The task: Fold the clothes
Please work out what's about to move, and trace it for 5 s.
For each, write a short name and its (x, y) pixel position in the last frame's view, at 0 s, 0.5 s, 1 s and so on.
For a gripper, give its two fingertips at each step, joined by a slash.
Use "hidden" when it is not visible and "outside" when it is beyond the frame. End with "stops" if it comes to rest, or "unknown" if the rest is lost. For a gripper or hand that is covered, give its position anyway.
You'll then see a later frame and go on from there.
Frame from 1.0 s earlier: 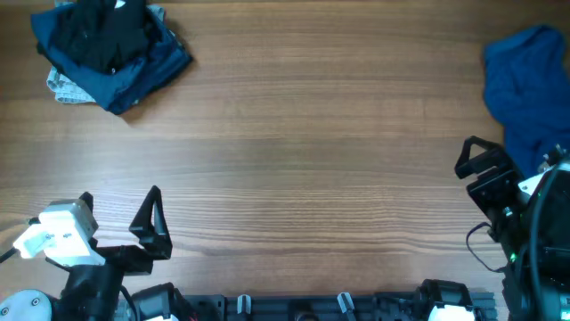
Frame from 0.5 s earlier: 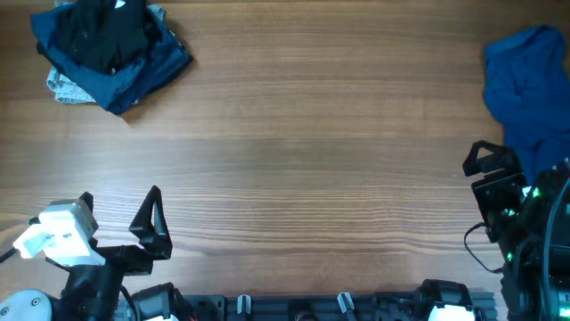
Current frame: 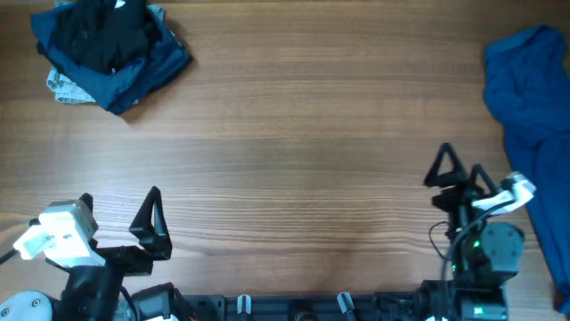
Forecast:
robot's left gripper: (87, 190)/(150, 184) (87, 190)/(150, 183) (87, 190)/(150, 183) (87, 190)/(150, 183) (91, 189)/(154, 184) (149, 173)/(195, 179) (156, 171)/(199, 175) (163, 166)/(206, 172) (156, 168)/(200, 170) (153, 169)/(199, 172) (149, 169)/(195, 171)
robot's right gripper: (446, 146)/(475, 165) (424, 157)/(462, 163) (412, 163)/(456, 164) stops

